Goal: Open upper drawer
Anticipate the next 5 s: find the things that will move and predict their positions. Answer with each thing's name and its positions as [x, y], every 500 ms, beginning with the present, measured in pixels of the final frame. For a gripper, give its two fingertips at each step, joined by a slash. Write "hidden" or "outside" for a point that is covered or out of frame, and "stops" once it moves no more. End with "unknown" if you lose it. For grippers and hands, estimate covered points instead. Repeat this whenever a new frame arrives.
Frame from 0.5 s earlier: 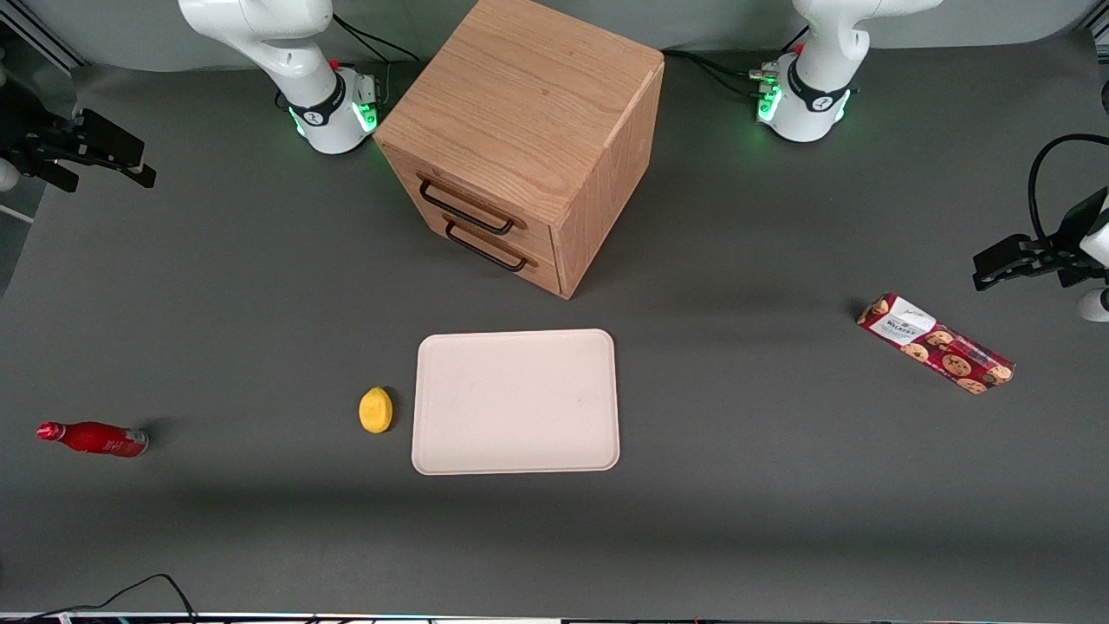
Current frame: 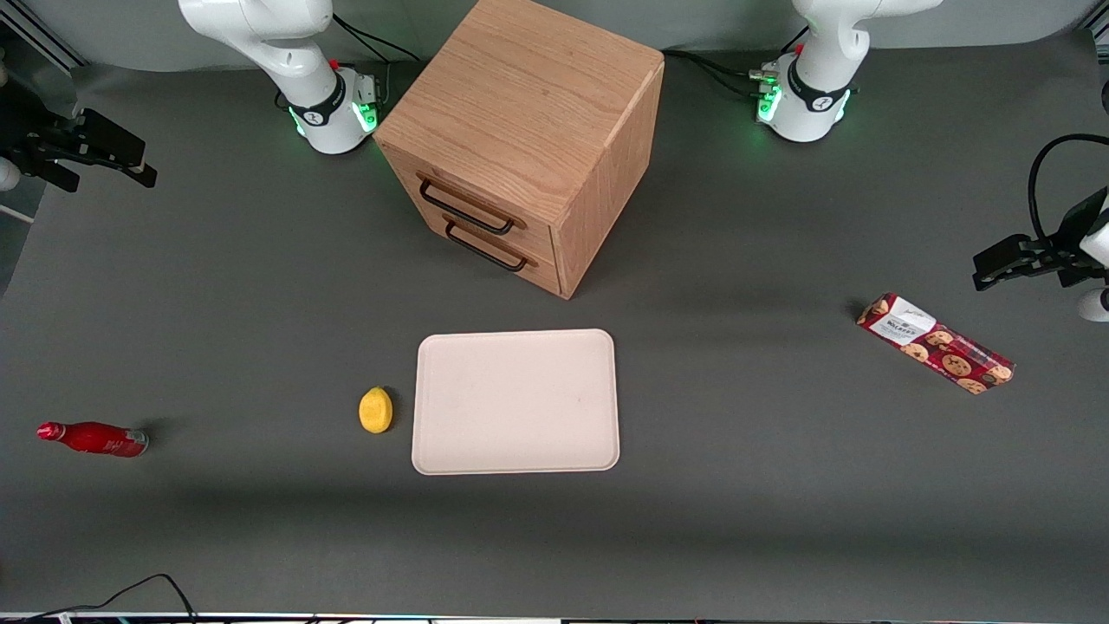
gripper: [81, 186]/[152, 182] [75, 186]/[146, 183] [110, 175]/[181, 167] [228, 148]/[299, 128] [300, 148]/[359, 108] [360, 213]/[388, 152] [374, 219]/[400, 158] [417, 253]/[441, 198] [435, 258]/[459, 207] [441, 257]/[465, 210] [442, 259]/[467, 213]

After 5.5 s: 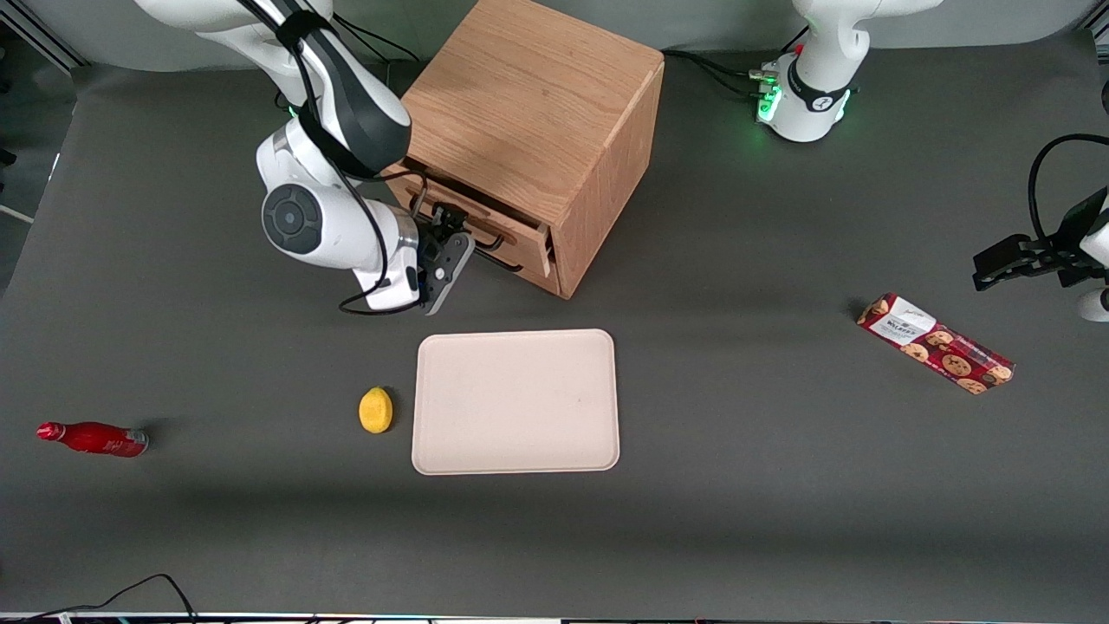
wooden upper drawer with black handle: [502, 154] [486, 179] [469, 204] [451, 230] [432, 258] [422, 270] stops
gripper: [439, 278]/[465, 233] [420, 310]/[448, 266] [397, 329]/[426, 285] [379, 358]/[409, 314] [344, 390]/[374, 344] [333, 402]/[361, 355] [332, 402]/[359, 354] [298, 376]/[329, 324] [217, 249]/[278, 216] [153, 157]/[220, 145] [120, 157]/[189, 149]

